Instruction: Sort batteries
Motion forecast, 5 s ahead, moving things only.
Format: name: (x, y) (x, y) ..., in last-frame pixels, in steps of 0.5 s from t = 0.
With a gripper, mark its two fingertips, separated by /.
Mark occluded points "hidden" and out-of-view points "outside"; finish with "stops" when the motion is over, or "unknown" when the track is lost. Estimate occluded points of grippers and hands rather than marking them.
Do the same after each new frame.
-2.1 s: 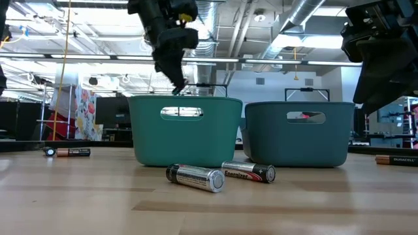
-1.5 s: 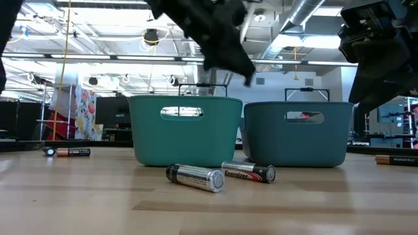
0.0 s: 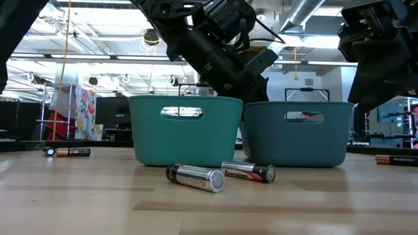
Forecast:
robot's left gripper: (272, 132)/(277, 130) (273, 132)/(278, 129) (285, 114)/(292, 110) (287, 105)/(296, 98) (272, 92)/(279, 88) (228, 97)/(232, 95) (201, 115)/(201, 114) (195, 138)/(192, 138) (197, 145)/(194, 146) (192, 153)/(190, 155) (190, 153)/(189, 153)

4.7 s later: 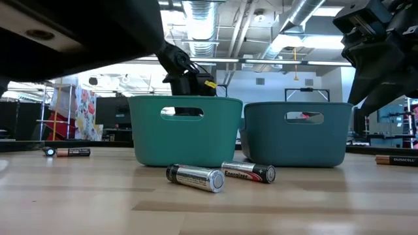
silver and black battery: hidden hidden hidden (200, 80) (188, 108) hidden hidden hidden hidden hidden hidden
robot's left gripper: (192, 154)/(191, 155) (187, 147)/(186, 148) (191, 106)/(191, 106) (195, 83)/(195, 83) (184, 110)/(184, 109) (181, 137)/(182, 136) (176, 158)/(177, 158) (184, 146)/(185, 146) (187, 105)/(188, 103) (165, 76)/(167, 73) (148, 65)/(150, 59)
robot's right gripper: (348, 107)/(360, 116) (348, 107)/(360, 116) (348, 106)/(360, 116) (349, 107)/(359, 116) (350, 107)/(358, 116) (350, 107)/(359, 116) (350, 106)/(358, 115) (349, 105)/(357, 114) (348, 91)/(356, 102) (379, 87)/(385, 95) (384, 123)/(385, 124)

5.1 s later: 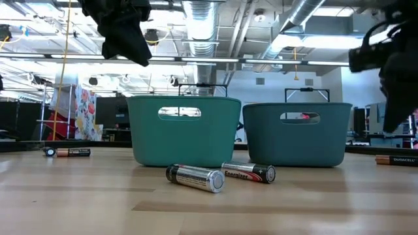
black and copper Duracell battery: (399, 161) (399, 161) (400, 160) (378, 116) (330, 91) hidden hidden hidden hidden hidden hidden
robot's right gripper: (386, 132)/(387, 132) (394, 168)/(395, 165) (396, 174)/(397, 173) (402, 121)/(402, 121) (313, 82)/(313, 83) (283, 139)/(284, 139) (289, 165)/(289, 165) (295, 167)/(295, 167) (300, 168)/(300, 168) (277, 152)/(278, 152) (291, 172)/(291, 172)

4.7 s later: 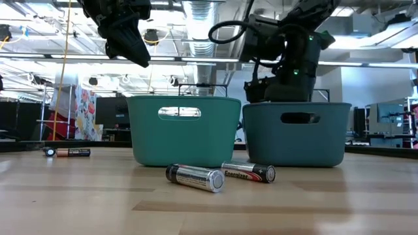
blue plastic basket: (297, 134) (304, 134) (311, 134) (317, 134) (323, 134) stops
robot's left gripper: (148, 65)/(150, 60) (148, 65)/(150, 60) (148, 65)/(150, 60) (148, 65)/(150, 60) (148, 65)/(150, 60) (149, 65)/(150, 59) (150, 67)/(152, 62) (153, 84)/(155, 80) (177, 112)/(178, 110) (196, 135)/(195, 135) (200, 141)/(200, 141)
robot's right gripper: (286, 163)/(287, 163) (292, 173)/(292, 172) (307, 175)/(306, 174) (318, 172)/(316, 171) (317, 166)/(310, 162) (309, 144)/(301, 141) (301, 81)/(300, 86) (323, 61)/(327, 70) (332, 63)/(339, 72) (337, 67)/(345, 78) (337, 70)/(345, 80)

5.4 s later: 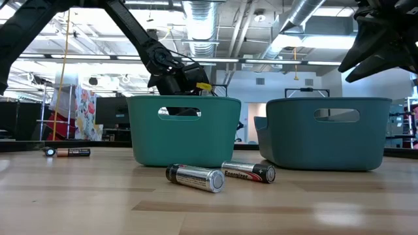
robot's left gripper: (196, 159)/(196, 160) (194, 152)/(194, 152) (196, 104)/(197, 103) (199, 86)/(200, 85) (198, 121)/(199, 121) (188, 158)/(192, 158) (194, 145)/(201, 143) (200, 98)/(207, 96) (200, 96)/(203, 95) (179, 78)/(183, 76) (127, 90)/(130, 88)
robot's right gripper: (337, 71)/(345, 80) (337, 71)/(345, 80) (337, 71)/(345, 80) (358, 71)/(362, 80) (397, 61)/(394, 72) outside/(417, 67) outside/(417, 68) outside/(416, 71) outside (347, 54)/(352, 63) (316, 37)/(319, 47)

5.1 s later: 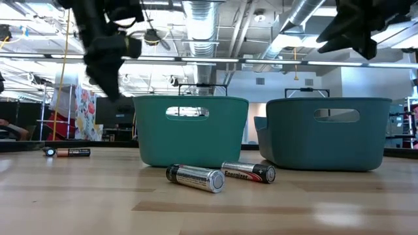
black and copper Duracell battery: (73, 153) (73, 153) (73, 153) (74, 145) (135, 71) (206, 59) (244, 72) (243, 72) hidden hidden hidden
robot's left gripper: (116, 100)/(118, 98) (79, 128)/(81, 128) (67, 160)/(67, 163) (73, 148)/(73, 148) (136, 76)/(137, 76) (206, 63)/(207, 62) (244, 78)/(246, 77) (242, 77)/(244, 76) (294, 106)/(297, 104) (294, 128)/(297, 127) (292, 128)/(296, 127)
robot's right gripper: (315, 42)/(318, 51) (318, 45)/(320, 55) (320, 43)/(322, 53) (328, 52)/(330, 61) (359, 68)/(360, 76) (375, 72)/(376, 81) stops

